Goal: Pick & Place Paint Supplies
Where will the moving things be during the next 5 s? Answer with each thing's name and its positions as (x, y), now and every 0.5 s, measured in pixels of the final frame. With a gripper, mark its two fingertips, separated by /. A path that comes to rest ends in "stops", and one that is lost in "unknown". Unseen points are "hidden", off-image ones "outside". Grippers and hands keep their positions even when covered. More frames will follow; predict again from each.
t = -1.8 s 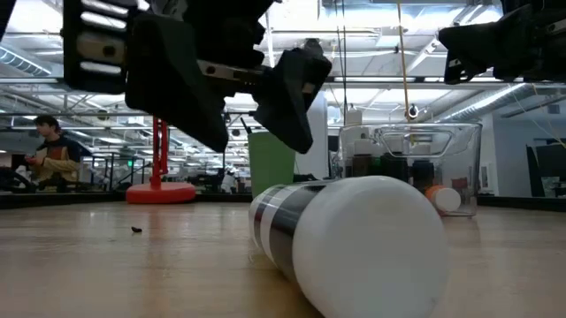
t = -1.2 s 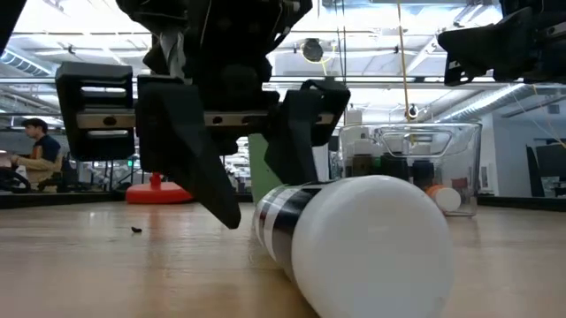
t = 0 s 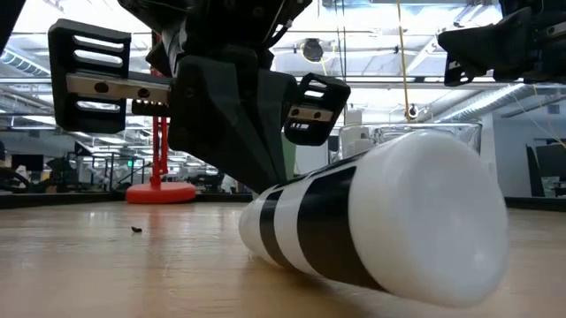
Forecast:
white paint bottle with black stripes: (380, 223) (392, 223) (250, 238) (332, 248) (467, 248) (451, 245) (378, 245) (305, 245) (317, 241) (340, 238) (290, 233)
left gripper: (270, 198)/(286, 194) (279, 199)/(296, 194) (235, 210)/(299, 204) (227, 193)/(303, 185) (228, 203)/(279, 194) (177, 192)/(216, 184) (96, 147)/(142, 141) (16, 102)/(68, 97) (0, 94)/(35, 92) (0, 95)/(18, 95) (0, 97)/(16, 97)
right gripper: (439, 35)/(441, 39) (439, 35)/(441, 39) (439, 35)/(441, 39) (439, 35)/(441, 39) (466, 25)/(448, 34) (466, 62)/(433, 68) (436, 136)/(400, 131) (406, 210)/(367, 195) (317, 140)/(340, 157) (267, 99)/(324, 131) (337, 233)/(327, 208)

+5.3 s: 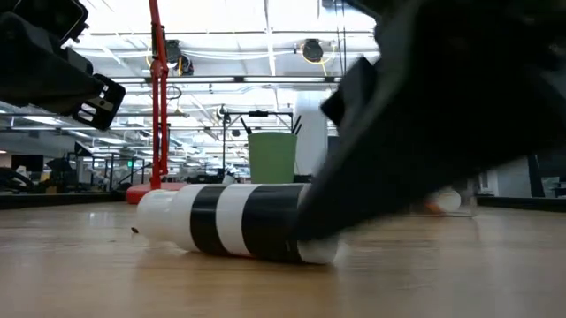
white paint bottle with black stripes: (239, 223) (216, 221) (217, 220) (217, 220) (241, 217) (256, 216) (263, 159) (271, 102) (278, 76) (278, 102) hidden
left gripper: (0, 99)/(13, 99) (0, 115)/(44, 119) (67, 124)/(143, 156) (87, 221)/(172, 201) (170, 246)/(193, 216) (182, 241)/(196, 215) (195, 180)/(206, 153) (207, 118)/(215, 92) (218, 82)/(224, 57) outside outside
right gripper: (299, 233)/(306, 212) (278, 207)/(288, 205) (285, 212)/(294, 207) (271, 211)/(283, 206) (283, 212)/(293, 206) (269, 69)/(361, 81) (270, 72)/(334, 76) (272, 76)/(308, 70) (274, 84)/(292, 75) (273, 117)/(286, 106) (334, 39)/(347, 36)

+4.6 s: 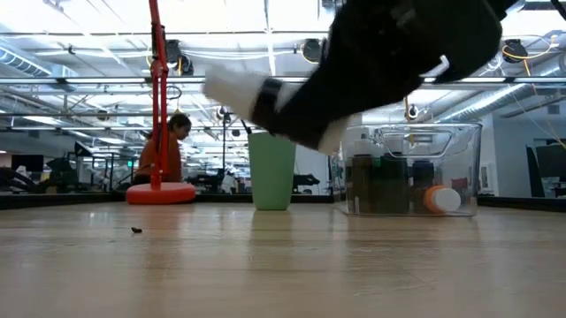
white paint bottle with black stripes: (278, 110) hidden (378, 3) (379, 2) (380, 4) hidden hidden (348, 76) (360, 121) (362, 155) (366, 168)
left gripper: outside outside (147, 0)/(163, 0) (186, 0)/(199, 0) (186, 0)/(199, 0) outside outside (354, 46)/(348, 43) (369, 86)/(363, 84) (375, 122)/(368, 120) (375, 139)/(365, 134)
right gripper: (272, 125)/(285, 115) (357, 8)/(370, 7) (354, 0)/(364, 0) (354, 0)/(364, 0) (354, 0)/(364, 0) outside outside outside outside outside outside

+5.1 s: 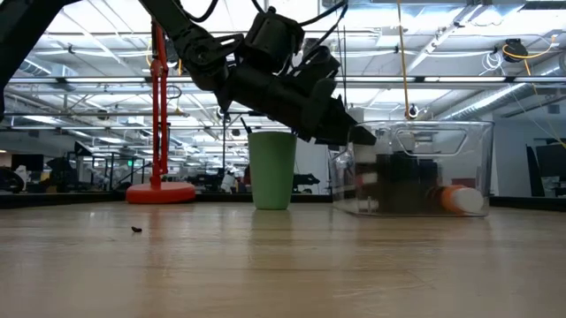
left gripper: (375, 141)/(364, 135) (324, 92)/(325, 79) (55, 42)/(67, 52) outside outside outside outside outside outside outside outside
right gripper: outside outside outside outside (145, 92)/(154, 90) (0, 178)/(0, 168) (0, 256)/(0, 238) (0, 307)/(0, 297) outside outside outside

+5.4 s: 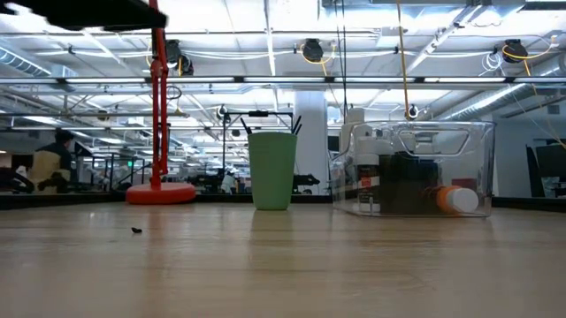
thin dark paintbrush: hidden hidden hidden hidden hidden (287, 2) (283, 73) (281, 131) stops
left gripper: (166, 22)/(164, 18) (239, 11)/(237, 7) (172, 0)/(177, 0) outside outside outside outside (285, 97)/(283, 91) (257, 43)/(256, 25) outside (144, 28)/(142, 26)
right gripper: outside outside outside outside outside outside outside (438, 0)/(443, 0) (416, 7)/(422, 7) (404, 37)/(407, 39) (424, 52)/(426, 54)

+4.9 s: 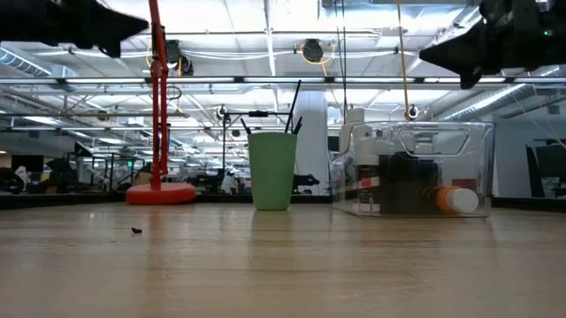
left gripper: (149, 26)/(147, 23) (137, 56)/(135, 53) (139, 88)/(137, 86) stops
right gripper: (419, 54)/(422, 56) (434, 52)/(437, 54) (436, 57)/(438, 59) stops

